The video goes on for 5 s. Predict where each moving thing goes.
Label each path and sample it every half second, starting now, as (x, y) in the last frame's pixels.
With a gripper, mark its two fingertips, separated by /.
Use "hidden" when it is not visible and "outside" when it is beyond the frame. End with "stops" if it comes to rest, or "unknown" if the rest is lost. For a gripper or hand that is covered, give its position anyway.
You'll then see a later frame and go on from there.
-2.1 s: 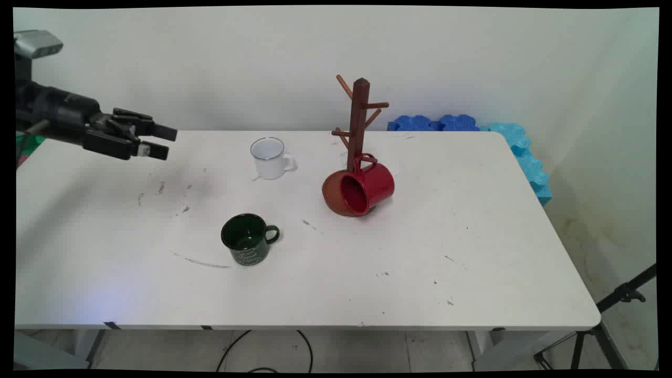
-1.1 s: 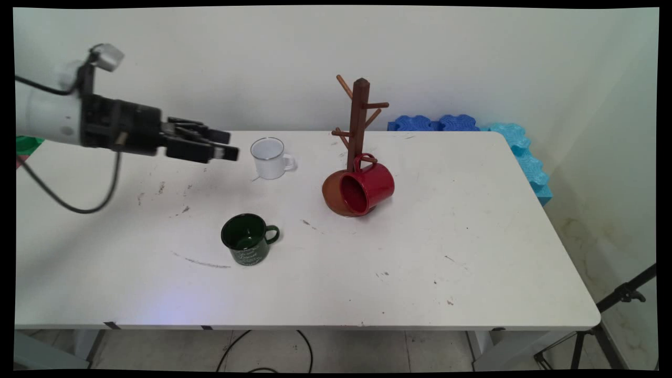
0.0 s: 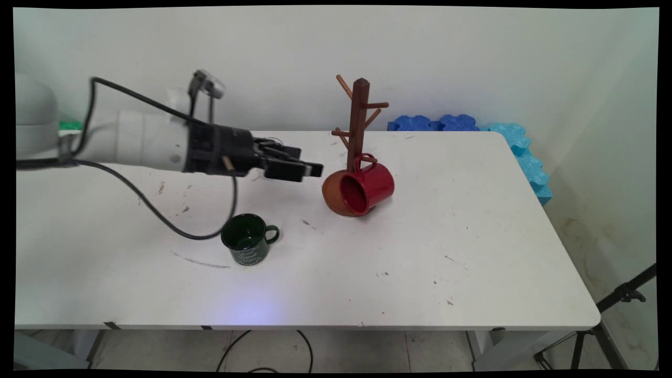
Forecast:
robot gripper: (322, 170)/(300, 153) (342, 180)/(317, 161) (355, 189)/(329, 170) (360, 196)/(335, 177) (363, 202)/(340, 184) (368, 206)/(347, 190) (374, 208)/(354, 193) (383, 207)/(362, 192) (388, 207)/(368, 190) (385, 199)/(379, 195) (387, 198)/(383, 195)

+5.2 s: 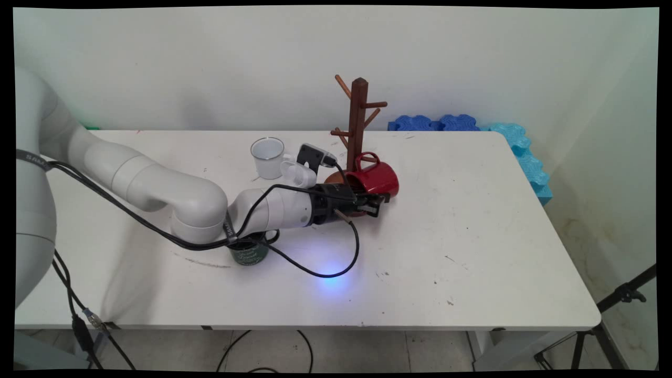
red mug: (373, 185) (385, 184) (390, 185) (387, 183) (375, 176) (361, 168) (347, 157) (335, 152) (322, 154) (307, 154) (293, 154)
robot gripper: (388, 197)/(384, 194) (402, 196)/(398, 193) (408, 196)/(404, 193) (405, 195)/(401, 191) (392, 189)/(388, 185) (379, 182)/(375, 178) (364, 172)/(360, 168) (350, 169)/(346, 164) (335, 170)/(332, 166) (319, 171)/(317, 167) (302, 173)/(301, 169)

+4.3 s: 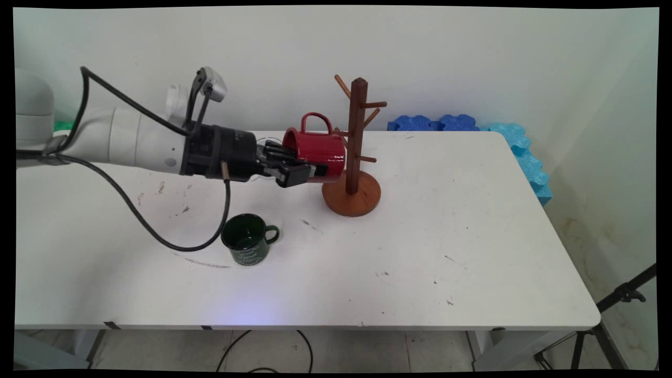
red mug: (314, 154) (299, 154) (285, 154) (272, 154) (262, 157) (252, 165) (255, 174) (264, 176) (269, 183) (273, 190) (274, 192)
robot gripper: (327, 170)/(324, 166) (310, 172)/(308, 168) (293, 174)/(292, 170) (276, 177)/(277, 172) (261, 181)/(263, 177) (245, 189)/(247, 185) (246, 195)/(249, 191) (257, 195)/(259, 191) (262, 200)/(264, 196) (267, 206)/(269, 202) (267, 213)/(273, 200)

